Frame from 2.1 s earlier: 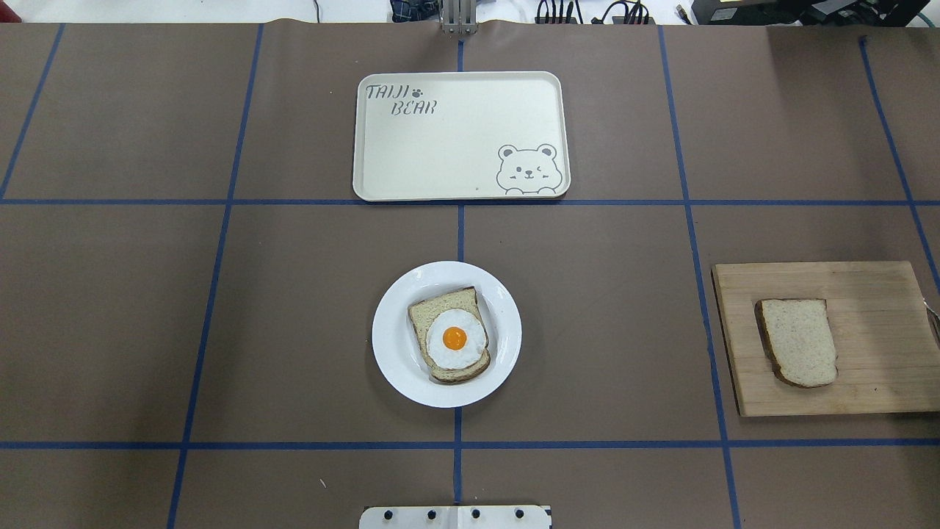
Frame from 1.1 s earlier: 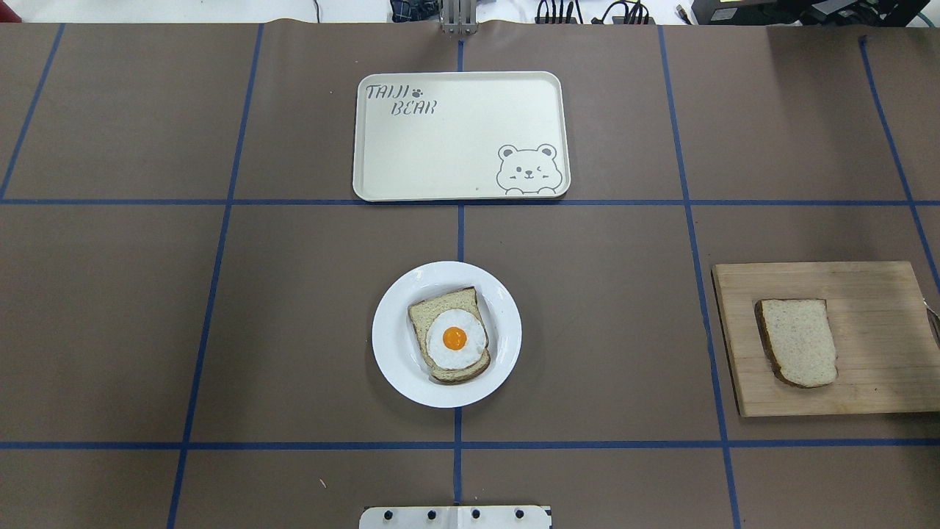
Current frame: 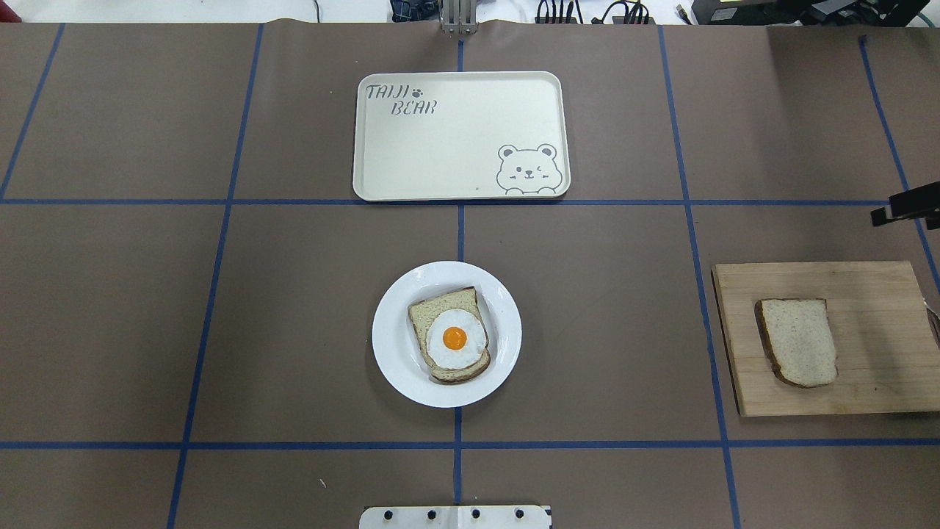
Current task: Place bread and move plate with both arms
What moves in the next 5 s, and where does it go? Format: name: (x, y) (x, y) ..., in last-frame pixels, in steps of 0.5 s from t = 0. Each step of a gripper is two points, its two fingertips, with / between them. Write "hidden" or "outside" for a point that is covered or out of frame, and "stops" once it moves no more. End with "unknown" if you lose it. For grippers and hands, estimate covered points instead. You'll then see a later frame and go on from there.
plain bread slice: (797, 342) (797, 342) (797, 342) (797, 342) (796, 343) (790, 345) (781, 347) (793, 336) (778, 300) (709, 252) (584, 250)
robot's right gripper: (874, 221)/(924, 223) (820, 274)/(867, 279) (822, 304)/(849, 306) (810, 315)/(831, 317) (806, 322)/(821, 323) (806, 324)/(810, 324) (806, 324)/(809, 324) (825, 312)/(826, 312) (821, 280)/(822, 280) (743, 214)/(744, 214) (608, 214)/(609, 214)

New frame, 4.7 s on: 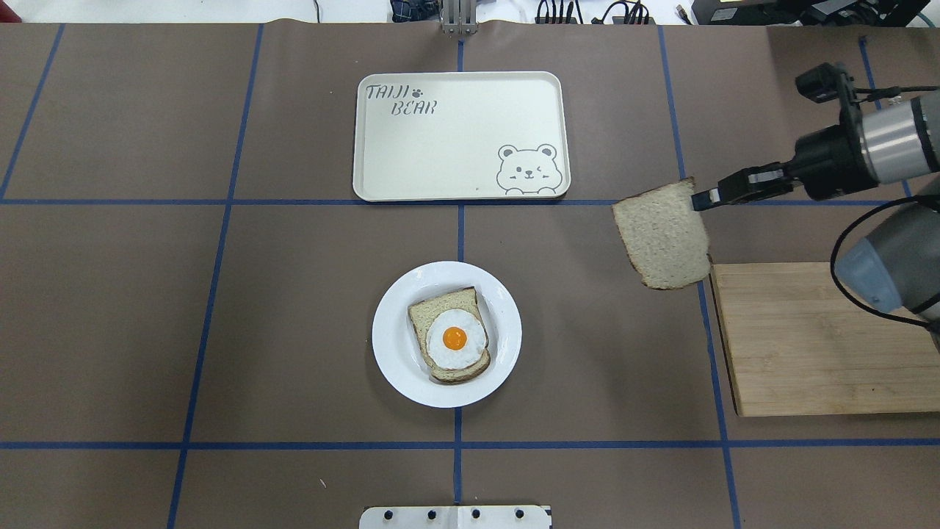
plain bread slice: (662, 234) (525, 267) (430, 318) (443, 333) stops
robot's left gripper: outside outside outside outside outside outside outside outside outside/(37, 158) (149, 228)/(185, 226) (285, 304)/(324, 302)
robot's right gripper: (692, 204)/(693, 204) (544, 238)/(546, 238) (453, 293)/(454, 293) (462, 309)/(464, 309) (471, 308)/(472, 308) (472, 293)/(478, 292) (535, 196)/(579, 200) (703, 137)/(754, 134) (926, 181)/outside outside outside

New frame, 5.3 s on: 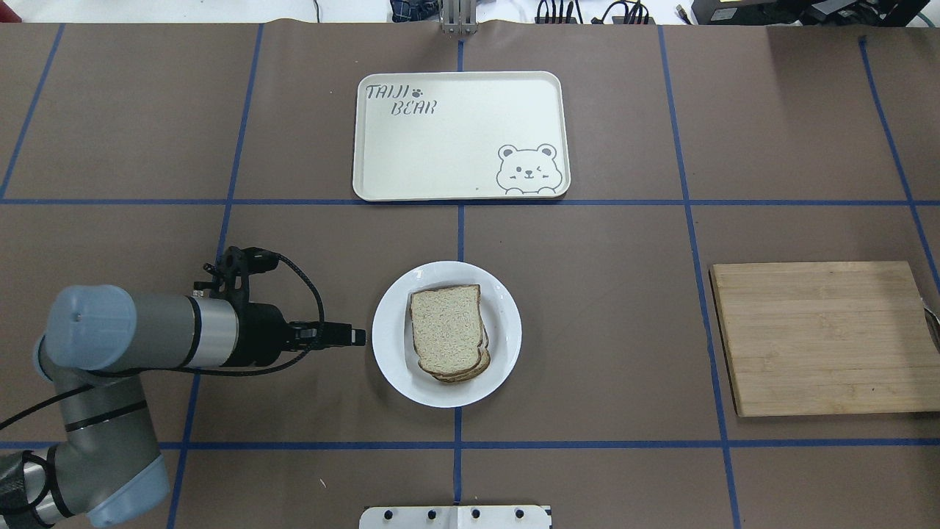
robot's left gripper: (329, 338)/(364, 336) (377, 345)/(390, 344) (382, 346)/(395, 344) (368, 350)/(383, 346) (371, 352)/(383, 344) (374, 345)/(385, 336) (372, 344)/(384, 335) (377, 342)/(389, 333) (388, 340)/(399, 332) (392, 343)/(402, 335) (403, 350)/(411, 344)

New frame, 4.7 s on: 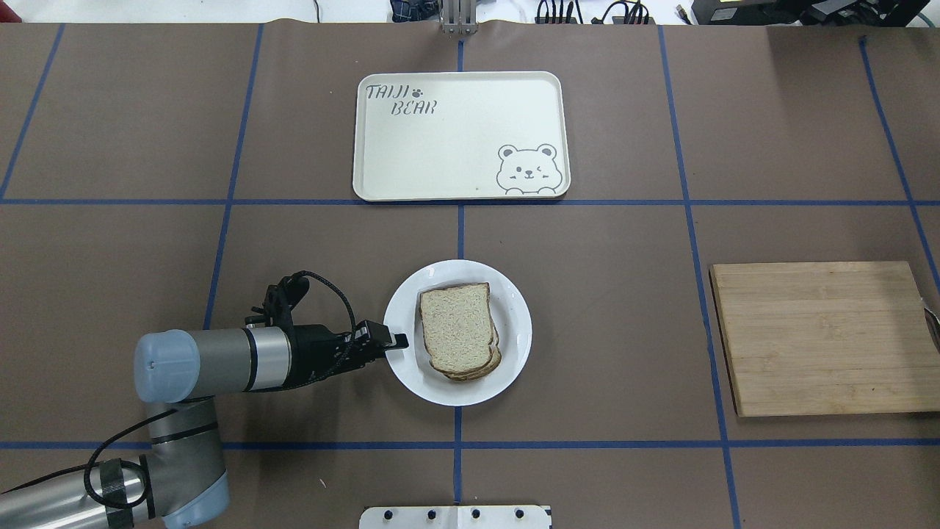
plain bread slice: (457, 328) (462, 326) (466, 324) (468, 314) (464, 277) (453, 211) (441, 146) (437, 103) (450, 108) (455, 115) (454, 118)
white round plate: (458, 332) (464, 331) (466, 330) (467, 319) (463, 282) (452, 218) (441, 153) (437, 112) (450, 116) (455, 122) (454, 123)
bread slice with fried egg: (460, 334) (465, 332) (468, 331) (470, 321) (466, 285) (455, 219) (444, 154) (440, 112) (451, 116) (456, 121) (456, 123)
robot's left gripper: (397, 347)/(407, 340) (405, 350)/(410, 346) (407, 349)/(409, 347) (412, 344)/(414, 343) (410, 305)/(412, 304) (409, 213)/(410, 211) (404, 149)/(405, 147) (406, 143)/(407, 141) (424, 148)/(427, 143) (418, 160)/(443, 128) (366, 170)/(412, 142)

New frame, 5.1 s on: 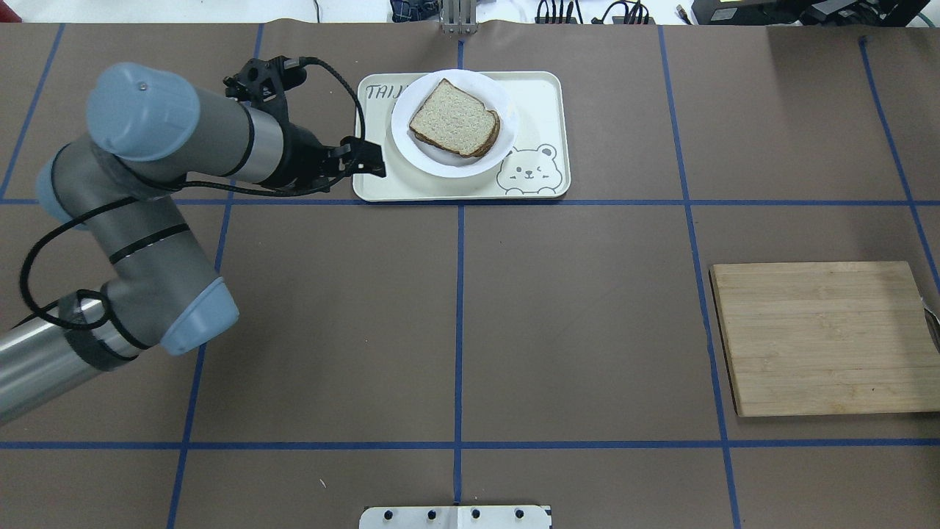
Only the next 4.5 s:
robot's left gripper: (334, 181)/(385, 165) (198, 169)/(250, 186) outside/(40, 168) outside outside outside outside outside outside outside

